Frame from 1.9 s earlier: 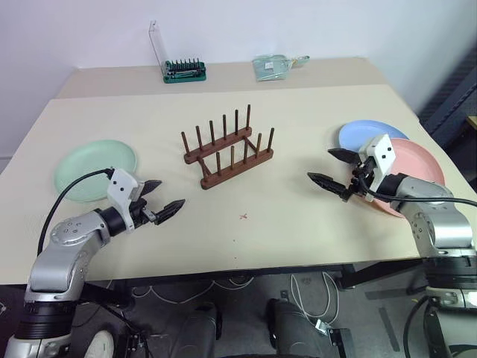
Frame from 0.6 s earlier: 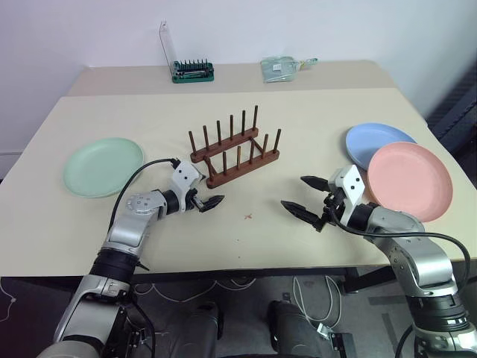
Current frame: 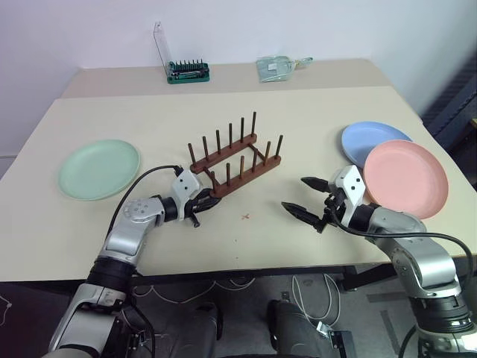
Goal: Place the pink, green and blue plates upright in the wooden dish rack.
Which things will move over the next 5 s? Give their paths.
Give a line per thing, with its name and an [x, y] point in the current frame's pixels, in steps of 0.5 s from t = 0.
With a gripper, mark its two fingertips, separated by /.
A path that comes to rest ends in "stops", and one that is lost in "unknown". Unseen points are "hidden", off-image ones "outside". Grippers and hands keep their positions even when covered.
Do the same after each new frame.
wooden dish rack: [236, 158] [253, 181] [252, 180] [258, 175] [261, 161] [258, 155] [262, 153] [261, 153] stops
pink plate: [405, 179] [405, 179] [403, 178] [408, 182] [407, 182] [402, 179] [406, 179] [404, 178] [415, 156] [394, 100] [341, 90]
left gripper: [212, 190]/[221, 198] [218, 204]/[224, 216] [205, 224]/[207, 229] [225, 213]/[226, 215] [234, 186]/[235, 188] [232, 182]/[233, 184] [242, 194]/[244, 196] [270, 214]/[271, 217] [270, 209]/[271, 212] [263, 200]/[264, 202] [249, 193]/[249, 196]
right gripper: [300, 178]/[281, 203] [306, 184]/[287, 209] [298, 203]/[293, 210] [289, 199]/[287, 202] [286, 187]/[284, 189] [285, 182]/[282, 184] [324, 169]/[312, 183] [380, 191]/[370, 203] [391, 174]/[387, 181] [373, 126]/[368, 129] [336, 100]/[331, 103]

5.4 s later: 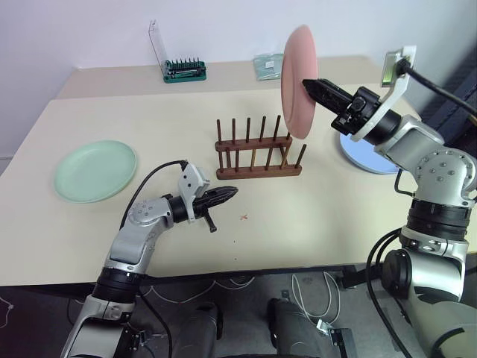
pink plate: [299, 82] [298, 94] [298, 117] [295, 122] stops
green plate: [95, 171] [95, 171] [95, 171] [92, 173] [99, 170] [114, 162] [192, 92] [223, 86] [225, 74] [227, 62] [255, 75]
left gripper: [237, 188]/[238, 190] [238, 189]/[239, 191] [235, 184]/[237, 186] [126, 155]/[128, 171] [66, 154]/[69, 171] [86, 179]/[89, 186] [156, 106]/[158, 113] [182, 95]/[184, 102] [124, 48]/[127, 63] [92, 60]/[106, 73] [156, 148]/[180, 155]
right gripper: [306, 80]/[302, 82] [306, 87]/[302, 89] [333, 79]/[320, 80] [292, 93]/[277, 114] [252, 115]/[240, 149] [251, 121]/[240, 154] [228, 102]/[225, 144] [229, 110]/[230, 126] [227, 103]/[229, 110] [231, 85]/[230, 89] [258, 76]/[254, 78]

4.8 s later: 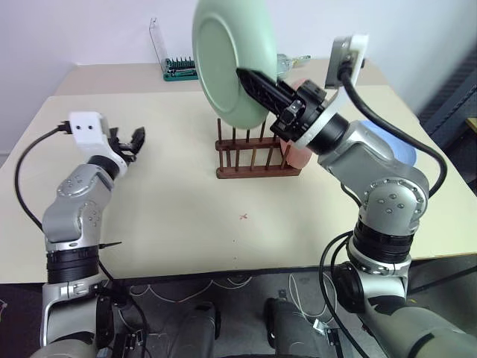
green plate: [234, 58] [274, 94] [271, 108] [264, 122] [262, 125] [262, 125] [265, 125] [265, 125] [265, 125] [269, 125] [273, 126]
blue plate: [378, 146] [376, 145] [376, 145] [377, 146] [377, 146] [377, 145] [337, 119] [265, 76] [210, 61] [215, 89] [219, 116]
left gripper: [113, 128]/[142, 128] [200, 170]/[218, 183] [208, 175]/[226, 190] [212, 176]/[230, 192] [218, 179]/[235, 196] [224, 183]/[240, 202] [221, 185]/[236, 203] [214, 184]/[230, 201] [209, 181]/[224, 198] [210, 179]/[227, 196] [212, 178]/[229, 194]
right gripper: [241, 69]/[236, 70] [274, 84]/[270, 87] [270, 92]/[264, 94] [293, 60]/[262, 72] [329, 67]/[302, 87] [360, 137]/[351, 148] [328, 117]/[324, 122] [263, 56]/[259, 59] [212, 35]/[208, 37] [225, 41]/[218, 44] [238, 47]/[227, 50]

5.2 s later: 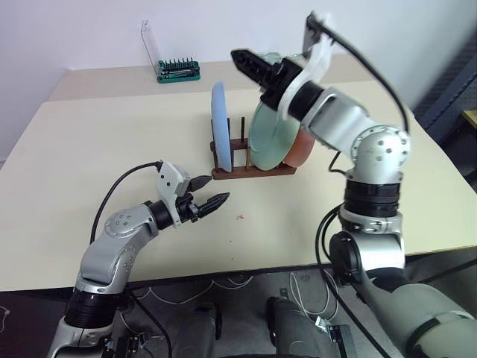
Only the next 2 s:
green plate: [275, 127] [278, 127] [281, 127] [262, 126] [262, 126]
left gripper: [212, 177]/[230, 193] [219, 178]/[236, 195] [221, 181]/[236, 199] [218, 184]/[234, 202] [190, 185]/[206, 201]
right gripper: [243, 50]/[231, 52] [305, 140]/[303, 143] [300, 145]/[297, 148] [274, 138]/[272, 141] [328, 171]/[326, 174]

